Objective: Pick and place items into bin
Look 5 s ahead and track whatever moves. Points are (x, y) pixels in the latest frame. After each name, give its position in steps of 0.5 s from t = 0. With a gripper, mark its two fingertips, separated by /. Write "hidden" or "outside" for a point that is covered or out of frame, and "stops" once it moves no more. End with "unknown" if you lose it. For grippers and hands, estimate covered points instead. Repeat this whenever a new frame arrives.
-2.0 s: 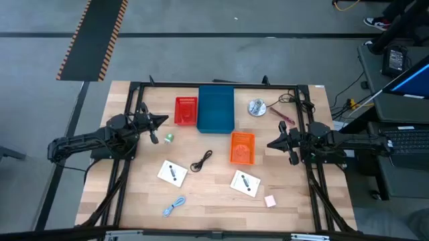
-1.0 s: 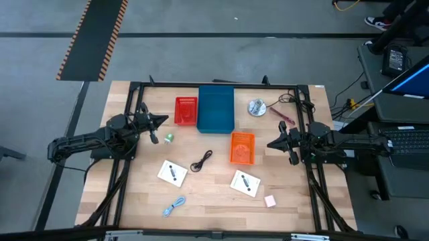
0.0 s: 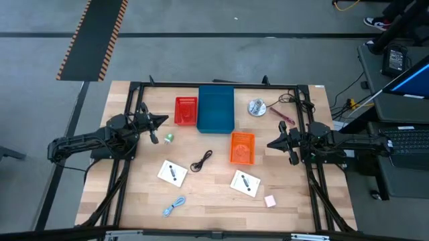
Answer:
robot's left gripper: (169, 117)/(169, 117) (169, 117)/(169, 117) (169, 117)/(169, 117) (169, 117)/(169, 117) (169, 117)/(169, 117) (169, 117)/(169, 117) (171, 123)/(171, 123) (170, 125)/(170, 125) (176, 121)/(176, 121) (178, 118)/(178, 118) (178, 117)/(178, 117)
robot's right gripper: (268, 146)/(268, 146) (268, 146)/(268, 146) (268, 146)/(268, 146) (268, 146)/(268, 146) (268, 146)/(268, 146) (268, 146)/(268, 146) (267, 143)/(267, 143) (267, 134)/(267, 134) (263, 127)/(263, 127) (260, 129)/(261, 127) (262, 122)/(264, 117)

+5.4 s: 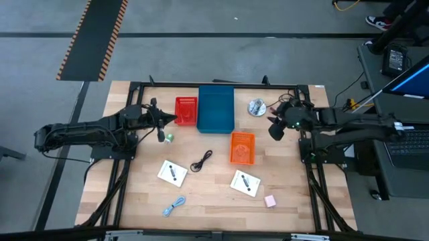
robot's right gripper: (269, 118)/(272, 114) (273, 118)/(279, 114) (280, 115)/(287, 111) (280, 115)/(287, 110) (278, 115)/(284, 110) (280, 118)/(286, 113) (280, 118)/(286, 113) (279, 121)/(285, 115) (281, 120)/(281, 119) (284, 119)/(284, 119) (281, 108)/(281, 108)

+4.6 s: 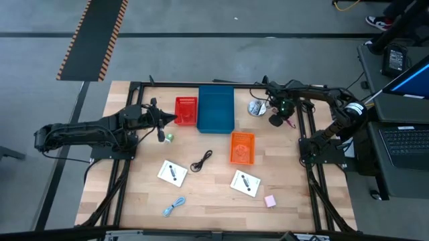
dark pink bundled cable: (284, 118) (281, 106) (261, 110) (244, 114) (242, 118) (242, 118) (241, 117) (233, 120) (223, 123) (217, 125) (216, 125)
robot's left gripper: (178, 117)/(178, 117) (178, 117)/(178, 117) (178, 117)/(178, 117) (179, 119)/(179, 120) (179, 120)/(179, 120) (179, 116)/(180, 120) (180, 119)/(180, 127) (190, 116)/(190, 125) (209, 118)/(208, 126) (220, 120)/(219, 128) (221, 125)/(220, 127)
robot's right gripper: (284, 119)/(284, 119) (279, 105)/(279, 105) (261, 106)/(261, 106) (241, 117)/(241, 117) (241, 119)/(241, 119) (241, 119)/(241, 119) (241, 118)/(241, 118) (231, 122)/(231, 122) (219, 125)/(219, 125) stops

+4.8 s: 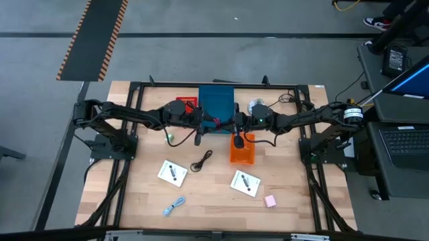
dark pink bundled cable: (217, 125) (213, 125) (202, 118) (189, 108) (185, 102) (185, 102) (186, 105) (187, 108) stops
robot's left gripper: (221, 123)/(220, 129) (219, 126)/(219, 127) (207, 123)/(207, 123) (191, 104)/(191, 105) (186, 100)/(186, 100) (187, 100)/(187, 100) (188, 104)/(188, 104) (187, 104)/(188, 105) (187, 103)/(188, 105) (185, 97)/(186, 98) (179, 104)/(179, 105)
robot's right gripper: (217, 127)/(217, 127) (217, 127)/(217, 127) (220, 128)/(220, 124) (229, 123)/(229, 123) stops

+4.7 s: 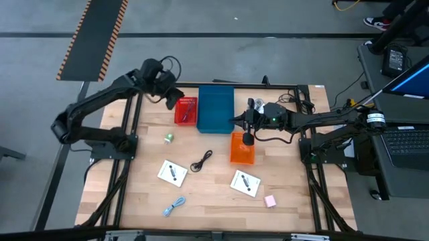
robot's left gripper: (183, 95)/(184, 96) (177, 114)/(177, 115) (173, 131)/(174, 131) (167, 136)/(169, 138) (166, 132)/(172, 138) (164, 135)/(170, 140) (167, 137)/(173, 142) (167, 141)/(172, 145) (169, 140)/(174, 145) (168, 136)/(172, 143) (170, 135)/(173, 142)

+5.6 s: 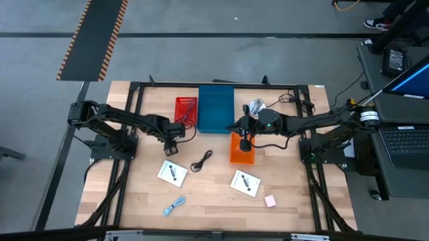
green and white charger plug: hidden hidden hidden (181, 130) (193, 132) (202, 136) (208, 138) (212, 138) stops
robot's left gripper: (171, 137)/(173, 144) (172, 136)/(174, 143) (172, 138)/(174, 143) (180, 131)/(181, 137) (196, 131)/(196, 137) (202, 134)/(202, 141) (211, 136)/(211, 142) (216, 137)/(216, 144) stops
robot's right gripper: (225, 128)/(225, 128) (225, 128)/(225, 128) (225, 128)/(225, 128) (226, 129)/(226, 129) (226, 138)/(226, 138) (225, 143)/(225, 143) (219, 148)/(218, 139) (219, 148)/(218, 136) (219, 143)/(219, 131) (219, 143)/(220, 132) (213, 145)/(213, 134)

